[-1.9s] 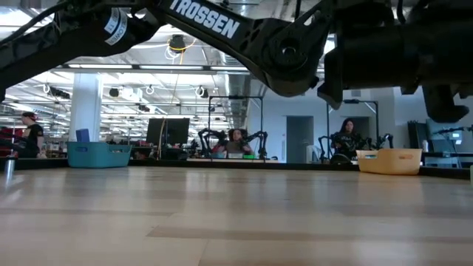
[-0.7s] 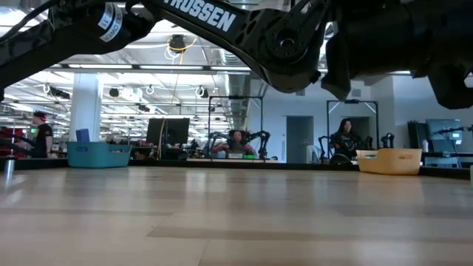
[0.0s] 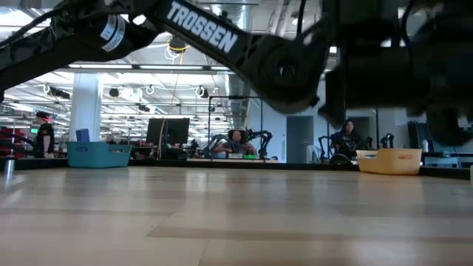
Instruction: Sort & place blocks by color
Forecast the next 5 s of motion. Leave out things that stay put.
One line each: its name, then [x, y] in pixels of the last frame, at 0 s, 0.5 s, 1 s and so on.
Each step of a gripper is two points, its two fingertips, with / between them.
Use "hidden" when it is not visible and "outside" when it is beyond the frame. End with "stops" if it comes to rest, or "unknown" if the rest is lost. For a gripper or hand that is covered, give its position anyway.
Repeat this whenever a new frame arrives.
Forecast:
robot's left gripper: outside outside outside outside outside outside outside outside outside [469, 63]/outside [408, 109]/[419, 102]
robot's right gripper: outside outside outside outside outside outside outside outside outside outside [373, 17]/[380, 36]

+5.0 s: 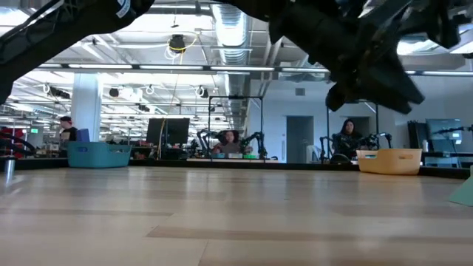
green rectangular block: [472, 175] [472, 175] [472, 175] [472, 175] hidden hidden hidden hidden [472, 174] [460, 176] [457, 176]
robot's left gripper: [408, 109]/[419, 102] [337, 137]/[339, 129] [285, 102]/[287, 97] [276, 98]/[279, 86] [283, 88]/[288, 71] [291, 75]/[297, 56] [300, 50]/[303, 33] [299, 54]/[305, 42] [296, 56]/[303, 46] stops
robot's right gripper: [373, 17]/[380, 36] [390, 68]/[404, 80] [420, 124]/[441, 133] [456, 154]/outside [469, 160]/outside outside outside outside outside [457, 149]/[450, 147] outside/[458, 159]

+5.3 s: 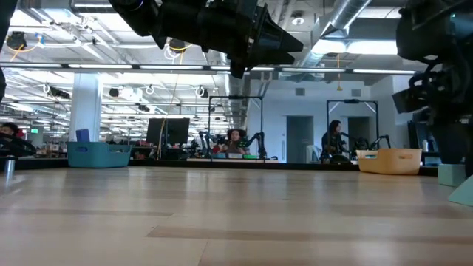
green rectangular block: [457, 176] [421, 145] [336, 66] [305, 16] hidden hidden [355, 77] [438, 175] hidden hidden hidden
robot's left gripper: [295, 60]/[302, 49] [286, 80]/[296, 65] [289, 68]/[294, 35] [297, 34]/outside outside outside outside [303, 11]/[304, 6] [298, 33]/[299, 29] [295, 46]/[299, 30] [291, 62]/[297, 46]
robot's right gripper: outside/[451, 170] [453, 172]/[444, 170] [335, 68]/[333, 67] [297, 6]/[297, 7] outside outside outside outside/[305, 4] [331, 51]/[340, 60] [429, 141]/[445, 146] [451, 175]/[471, 179]

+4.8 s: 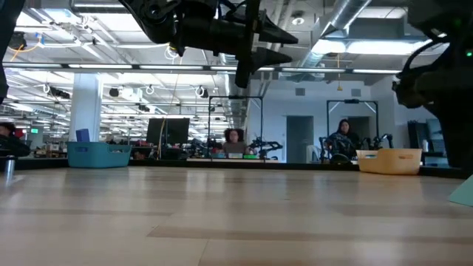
green rectangular block: hidden hidden hidden hidden hidden hidden hidden hidden hidden [468, 163] [461, 102]
robot's left gripper: [292, 58]/[297, 42] [290, 64]/[296, 49] [290, 66]/[296, 51] [290, 66]/[296, 51] [290, 67]/[296, 52] [288, 73]/[295, 59] [292, 71]/[298, 61] [291, 69]/[299, 62] [291, 69]/[298, 62] [288, 72]/[296, 65] [287, 78]/[295, 66]
robot's right gripper: [453, 165]/[471, 170] [447, 185]/[469, 189] [456, 189]/[461, 190] [408, 161]/[409, 161] [446, 155]/[449, 157] outside outside [463, 171]/outside outside outside [446, 102]/[447, 110]

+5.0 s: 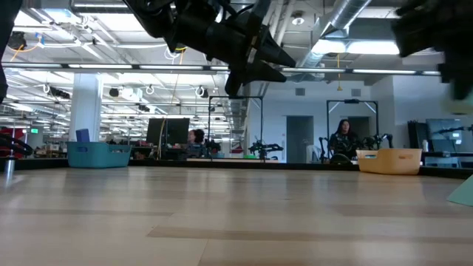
green triangular block: [466, 193] [466, 193] [466, 193] [463, 184] [455, 162] [448, 140] hidden hidden hidden hidden hidden
robot's left gripper: [286, 79]/[294, 66] [284, 81]/[292, 69] [283, 81]/[291, 71] [283, 80]/[291, 72] [281, 85]/[288, 79] [280, 86]/[286, 81] [278, 87]/[285, 81] [280, 77]/[288, 69] [278, 27]/[279, 26] [230, 17]/[230, 17] [174, 17]/[174, 17]
robot's right gripper: [457, 100]/[458, 108] outside outside outside/[469, 135] outside/[468, 195] [466, 188]/[448, 185] outside outside outside [317, 9]/[318, 17] outside

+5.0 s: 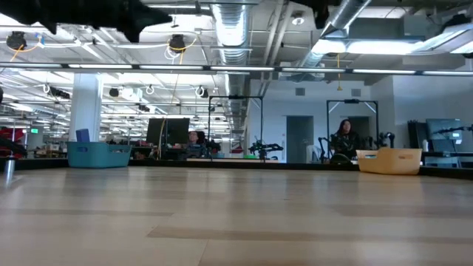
robot's left gripper: [174, 17]/[174, 17] [165, 56]/[165, 56] [159, 45]/[159, 45] [147, 49]/[147, 49] [143, 87]/[143, 87] [141, 58]/[141, 58] [128, 65]/[128, 65] [123, 65]/[123, 65] [129, 64]/[129, 64] [127, 76]/[127, 76] [129, 54]/[129, 54]
robot's right gripper: outside [326, 2]/[326, 2] [344, 32]/[344, 33] [370, 28]/[370, 28] [390, 30]/[390, 30] [388, 35]/[388, 35] [387, 35]/[386, 35] [388, 39]/[388, 39] [385, 49]/[384, 49] [397, 36]/[396, 37] [405, 35]/[404, 36]

